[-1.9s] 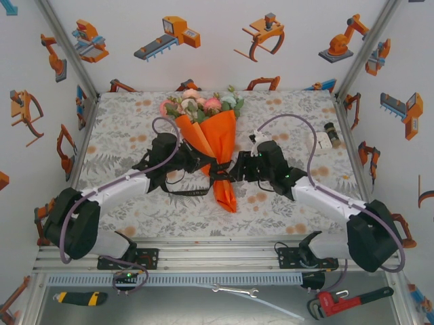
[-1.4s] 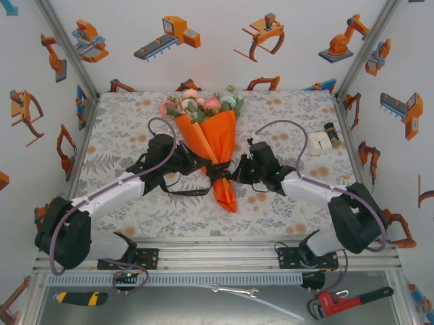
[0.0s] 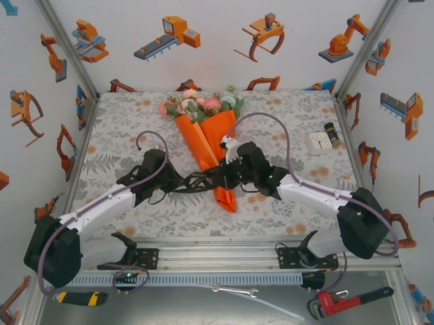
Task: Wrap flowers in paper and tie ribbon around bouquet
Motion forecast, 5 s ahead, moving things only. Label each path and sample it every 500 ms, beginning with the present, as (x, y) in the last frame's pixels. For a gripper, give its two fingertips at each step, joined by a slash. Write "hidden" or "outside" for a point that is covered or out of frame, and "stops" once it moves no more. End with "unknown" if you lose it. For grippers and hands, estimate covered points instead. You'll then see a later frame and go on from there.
robot's left gripper: (179, 172)/(179, 172) (170, 166)/(177, 163) (216, 145)/(220, 148) (221, 158)/(230, 164) (225, 156)/(231, 160) (227, 154)/(227, 154) (202, 149)/(204, 150) (209, 137)/(216, 140) (219, 157)/(225, 161) (223, 162)/(223, 162) (226, 157)/(226, 157)
robot's right gripper: (211, 171)/(211, 171) (211, 175)/(211, 175) (220, 184)/(220, 184) (221, 185)/(221, 185) (221, 186)/(221, 186) (221, 186)/(221, 186) (221, 186)/(221, 186) (221, 186)/(221, 186) (221, 186)/(221, 186) (222, 185)/(222, 185) (224, 167)/(224, 167)

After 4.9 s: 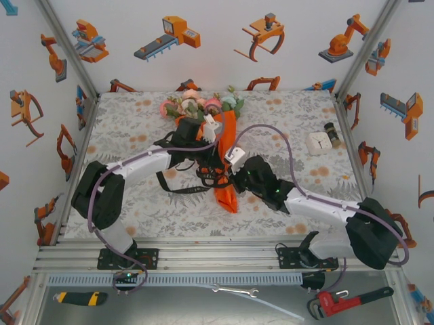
robot's left gripper: (226, 156)/(226, 156) (226, 158)/(226, 158) (225, 157)/(225, 158) (212, 155)/(219, 157) (215, 153)/(219, 154) (219, 158)/(222, 159) (219, 160)/(223, 161) (220, 163)/(220, 163) (214, 154)/(214, 154) (214, 153)/(214, 153) (215, 150)/(215, 150)
robot's right gripper: (224, 170)/(224, 170) (217, 166)/(221, 162) (217, 165)/(219, 163) (219, 163)/(219, 163) (219, 164)/(219, 164) (219, 164)/(219, 164) (220, 164)/(220, 164) (219, 168)/(222, 165) (224, 155)/(231, 150) (219, 150)/(226, 150) (216, 157)/(224, 157)

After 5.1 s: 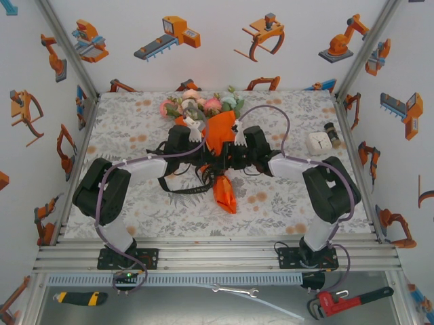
robot's left gripper: (215, 150)/(215, 150) (215, 151)/(215, 151) (213, 151)/(214, 151) (195, 161)/(204, 161) (202, 174)/(211, 173) (202, 168)/(203, 168) (188, 170)/(188, 170) stops
robot's right gripper: (215, 155)/(224, 156) (217, 150)/(222, 150) (220, 150)/(220, 150) (226, 144)/(226, 144) (226, 144)/(226, 144) (235, 149)/(235, 149) (245, 158)/(247, 157) (239, 157)/(251, 157) (235, 163)/(246, 162) (225, 165)/(233, 159) (228, 173)/(234, 168)

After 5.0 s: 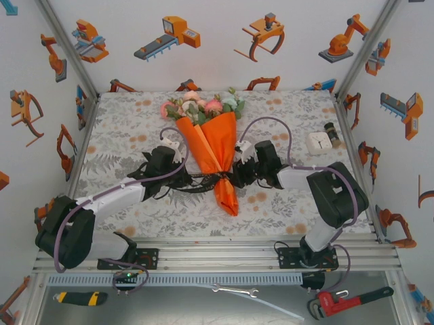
robot's left gripper: (190, 170)/(190, 170) (188, 171)/(188, 171) (184, 170)/(184, 170) (181, 170)/(181, 170) (182, 168)/(182, 168) (182, 168)/(182, 168) (182, 168)/(182, 168) (179, 166)/(179, 166) (169, 168)/(169, 168) (164, 171)/(164, 171) (164, 173)/(164, 173)
robot's right gripper: (228, 173)/(234, 168) (234, 170)/(234, 170) (234, 166)/(234, 166) (229, 162)/(231, 161) (229, 167)/(237, 164) (235, 175)/(244, 170) (231, 169)/(237, 165) (234, 163)/(234, 163) (244, 165)/(244, 165) (251, 166)/(251, 166) (254, 167)/(254, 167)

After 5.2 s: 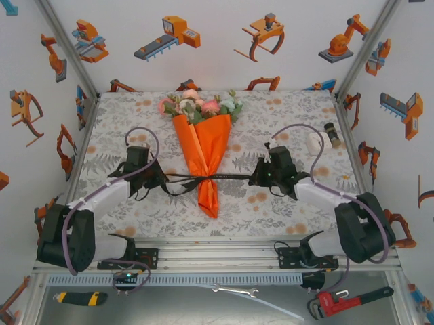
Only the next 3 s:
robot's left gripper: (157, 172)/(163, 169) (154, 151)/(169, 149) (120, 164)/(144, 158) (114, 170)/(140, 164) (100, 179)/(126, 170) (104, 173)/(127, 164) (118, 157)/(140, 152)
robot's right gripper: (253, 169)/(257, 169) (265, 144)/(278, 145) (307, 149)/(332, 159) (299, 154)/(322, 159) stops

